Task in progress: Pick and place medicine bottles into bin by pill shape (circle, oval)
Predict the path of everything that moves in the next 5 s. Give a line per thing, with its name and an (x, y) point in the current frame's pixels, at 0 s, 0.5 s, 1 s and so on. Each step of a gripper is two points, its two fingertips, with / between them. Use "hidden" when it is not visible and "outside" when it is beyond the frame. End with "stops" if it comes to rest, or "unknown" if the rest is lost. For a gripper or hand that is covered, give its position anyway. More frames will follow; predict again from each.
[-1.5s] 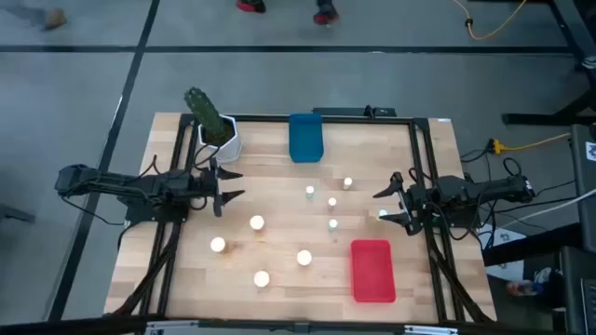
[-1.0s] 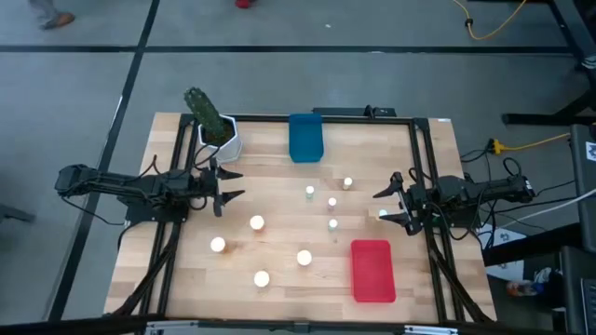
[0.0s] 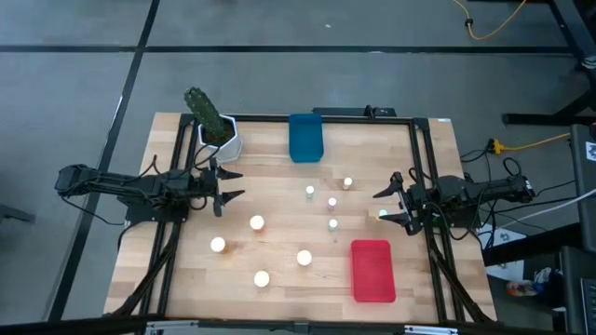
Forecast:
small white-capped pill bottle: (347, 183) (347, 183) (347, 183) (347, 183) (347, 183) (347, 183) (347, 183) (347, 183) (340, 173) (324, 150) (312, 146)
robot's right gripper: (380, 217)/(373, 197) (380, 207)/(374, 189) (378, 199)/(376, 181) (371, 190)/(376, 175) (358, 186)/(364, 170) (351, 189)/(356, 174) (343, 190)/(347, 175) (344, 187)/(346, 178) (338, 175)/(340, 169) (317, 141)/(320, 136) (311, 142)/(314, 135)

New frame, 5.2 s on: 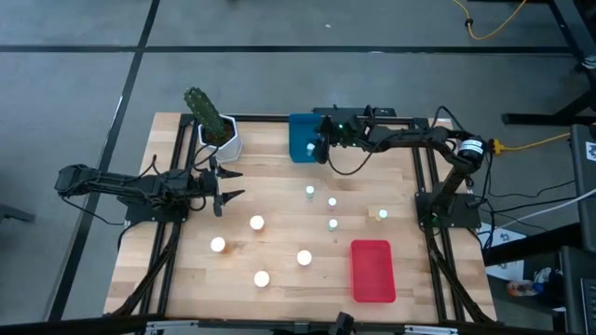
robot's right gripper: (308, 140)/(312, 130) (325, 155)/(329, 144) (352, 190)/(355, 179) (393, 204)/(401, 196) (393, 215)/(402, 207) (387, 223)/(396, 214) (380, 223)/(389, 214) (377, 220)/(385, 211) (377, 220)/(385, 211) (377, 217)/(383, 211) (377, 213)/(382, 209)

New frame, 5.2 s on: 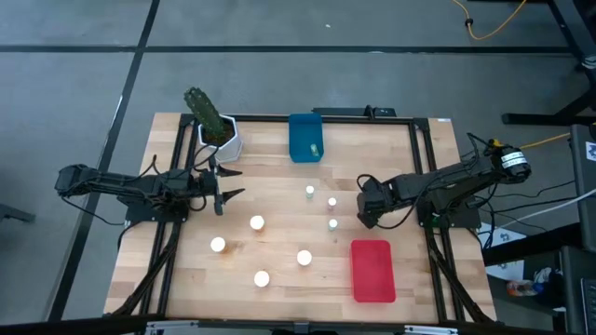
small white-capped pill bottle: hidden hidden (303, 136) (302, 145) (302, 149) stops
robot's right gripper: (372, 206)/(376, 202) (325, 156)/(328, 151) (306, 136)/(310, 132) (300, 136)/(306, 129) (327, 168)/(331, 160) (356, 196)/(360, 188) (346, 206)/(348, 197) (339, 209)/(340, 199) (335, 208)/(335, 198) stops

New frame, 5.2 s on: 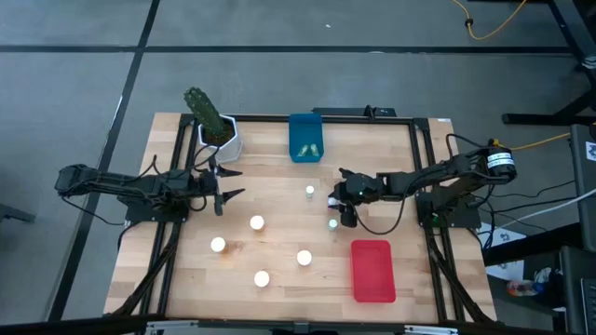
small bottle with purple pills: (332, 204) (332, 203) (332, 197) (325, 182) (322, 155) (314, 141) (308, 146) (300, 152) stops
robot's right gripper: (328, 207)/(328, 197) (328, 207)/(329, 198) (328, 199)/(330, 192) (322, 184)/(324, 178) (320, 151)/(325, 145) (310, 141)/(315, 136) (307, 137)/(314, 131) (303, 143)/(310, 135) (302, 172)/(306, 162) (321, 191)/(324, 180) (322, 198)/(323, 187)

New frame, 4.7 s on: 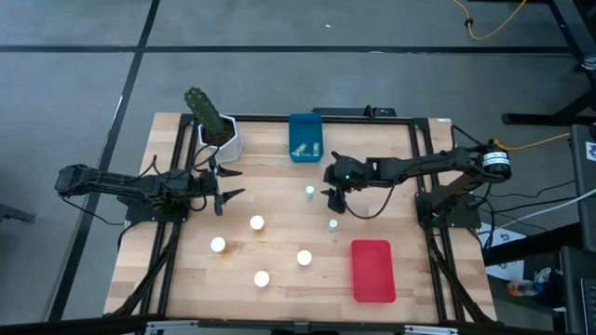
small white-capped pill bottle: (309, 192) (309, 192) (309, 192) (309, 192) (309, 192) (308, 185) (304, 168) (303, 142) stops
robot's right gripper: (321, 193)/(324, 183) (321, 196)/(323, 186) (315, 198)/(317, 188) (308, 196)/(310, 185) (307, 195)/(309, 185) (306, 190)/(308, 183) (299, 174)/(302, 168) (303, 141)/(306, 135) (305, 121)/(309, 116) (305, 122)/(311, 114) (306, 121)/(313, 112)

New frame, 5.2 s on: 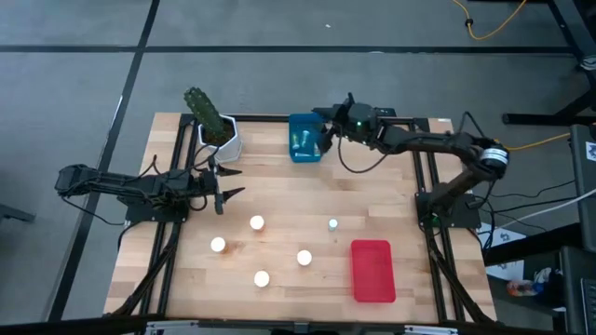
small white-capped pill bottle: (332, 225) (332, 225) (332, 225) (332, 225) (332, 225) (332, 225) (332, 225) (330, 221) (327, 216) (315, 193) (306, 156)
robot's right gripper: (310, 123)/(317, 114) (332, 170)/(335, 159) (351, 211)/(353, 200) (351, 222)/(353, 211) (343, 232)/(344, 222) (340, 229)/(342, 220) (336, 232)/(337, 222) (331, 231)/(332, 220) (331, 228)/(331, 222) (312, 195)/(313, 188) (307, 146)/(311, 140)

